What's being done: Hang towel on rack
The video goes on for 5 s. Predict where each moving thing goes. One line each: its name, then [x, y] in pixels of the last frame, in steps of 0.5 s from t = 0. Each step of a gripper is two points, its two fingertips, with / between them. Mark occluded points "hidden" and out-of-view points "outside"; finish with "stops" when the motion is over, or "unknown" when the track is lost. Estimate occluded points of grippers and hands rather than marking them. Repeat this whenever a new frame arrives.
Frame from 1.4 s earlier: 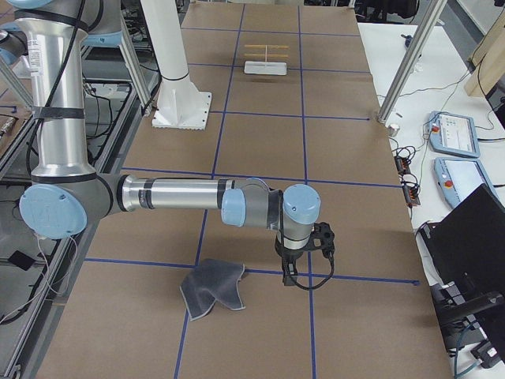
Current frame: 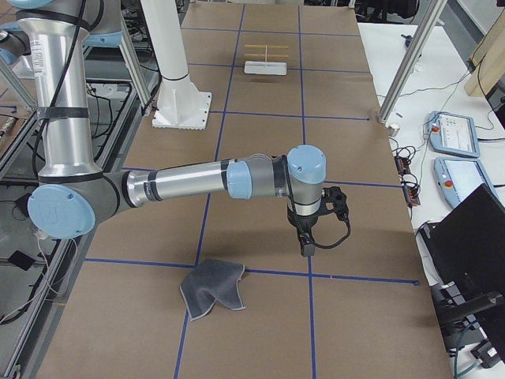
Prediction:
grey towel: [211, 286] [211, 286] [211, 286] [211, 286] [211, 286] [212, 285] [218, 283] [248, 254] [293, 211] [330, 171] [329, 146]
left gripper: [309, 256]/[308, 253] [292, 262]/[291, 259] [275, 268]/[274, 265] [259, 273]/[258, 270] [246, 276]/[245, 272] [242, 271]/[241, 269] [249, 265]/[248, 263] [276, 234]/[274, 232] [313, 189]/[311, 187] [345, 147]/[342, 145] [343, 122]/[340, 121]

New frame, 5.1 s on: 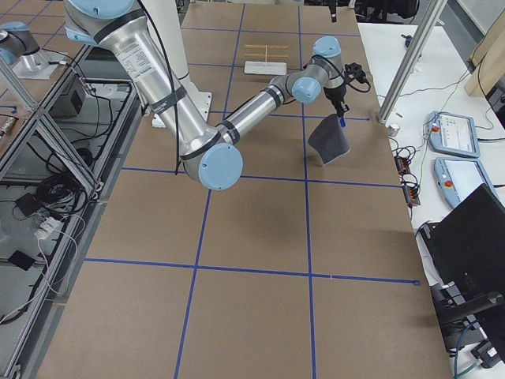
grey towel: [329, 140] [322, 126] [314, 113] [306, 99] [305, 97] [307, 94] [313, 92] [315, 88] [310, 86] stops
left gripper: [342, 116]/[340, 115] [333, 102]/[331, 102] [324, 89]/[322, 88] [315, 75]/[313, 74] [314, 72]/[312, 71] [317, 70]/[315, 69] [321, 67]/[319, 66] [323, 62]/[320, 62] [319, 60]/[316, 60] stops
right gripper: [333, 21]/[335, 22] [332, 37]/[338, 37] [331, 54]/[342, 53] [330, 70]/[345, 68] [326, 72]/[341, 71] [326, 65]/[340, 64] [325, 59]/[338, 57] [322, 57]/[335, 55] [320, 57]/[333, 55] [317, 59]/[330, 58] [314, 65]/[324, 65]

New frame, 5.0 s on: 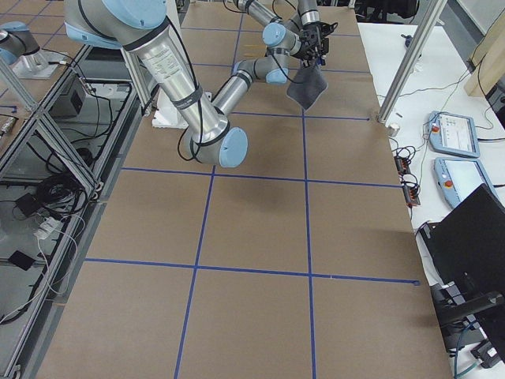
grey towel: [307, 85] [310, 85] [313, 85] [314, 81] [312, 75] [299, 68] [287, 60] [276, 54] stops
left gripper: [317, 59]/[315, 59] [317, 62]/[313, 62] [317, 65]/[310, 66] [320, 82]/[313, 82] [325, 115]/[320, 112] [332, 159]/[328, 156] [339, 204]/[336, 200] [345, 245]/[344, 241] [342, 261]/[340, 256] [338, 276]/[337, 271] [333, 289]/[332, 284]
right gripper: [314, 65]/[324, 65] [315, 64]/[322, 64] [316, 63]/[320, 63] [315, 60]/[318, 60] [311, 53]/[314, 53] [300, 45]/[303, 45] [290, 38]/[292, 38] [280, 31]/[283, 31] [279, 31]/[284, 30] [279, 32]/[284, 30] [283, 27]/[287, 26]

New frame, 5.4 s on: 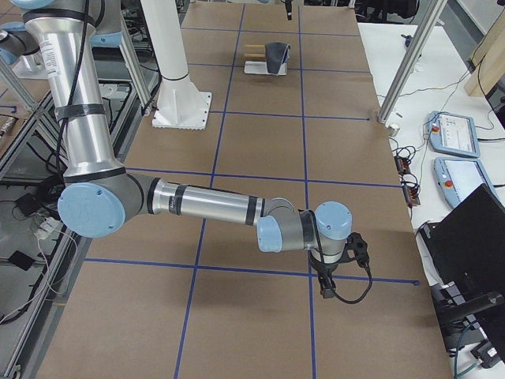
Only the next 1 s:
left gripper: [328, 298]/[327, 293] [323, 295]/[322, 291] [318, 293]/[317, 289]

